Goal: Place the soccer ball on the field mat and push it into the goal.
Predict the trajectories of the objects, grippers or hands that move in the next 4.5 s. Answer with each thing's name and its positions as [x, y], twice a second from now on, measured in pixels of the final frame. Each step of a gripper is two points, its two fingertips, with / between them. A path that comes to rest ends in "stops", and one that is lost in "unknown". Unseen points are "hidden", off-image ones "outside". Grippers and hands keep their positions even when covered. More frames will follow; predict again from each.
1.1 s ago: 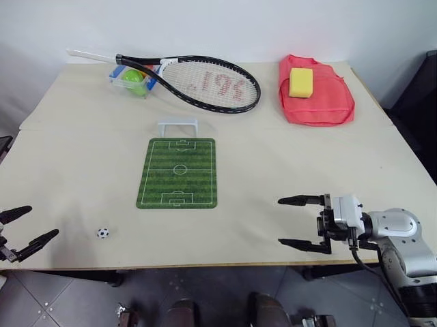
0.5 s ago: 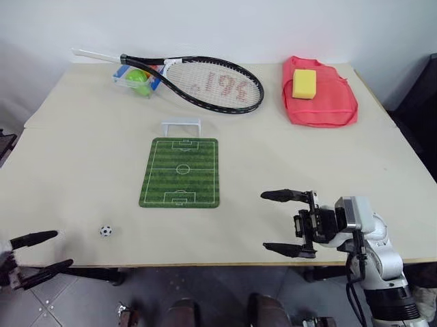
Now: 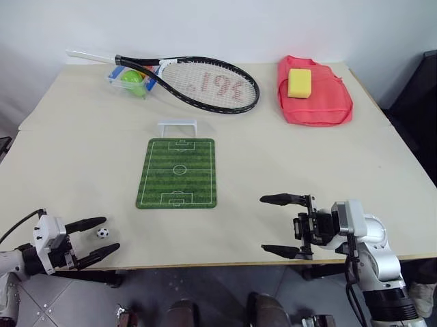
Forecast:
small soccer ball: [102, 233] [104, 232] [158, 200] [181, 188] [182, 192] [182, 195] [175, 193] [175, 193] [175, 193] [172, 166]
left gripper: [106, 219]/[120, 245] [112, 225]/[117, 234] [165, 194]/[169, 204] [187, 181]/[191, 193] [186, 180]/[190, 196] [178, 181]/[181, 200] [147, 194]/[150, 212] [158, 224]/[160, 228] [180, 200]/[182, 204] [182, 170]/[183, 174]
right gripper: [259, 199]/[261, 246] [261, 200]/[259, 245] [279, 189]/[273, 228] [289, 184]/[278, 220] [289, 185]/[277, 221] [289, 186]/[275, 222] [286, 187]/[274, 223] [288, 196]/[280, 235] [289, 198]/[279, 234] [292, 184]/[274, 214]

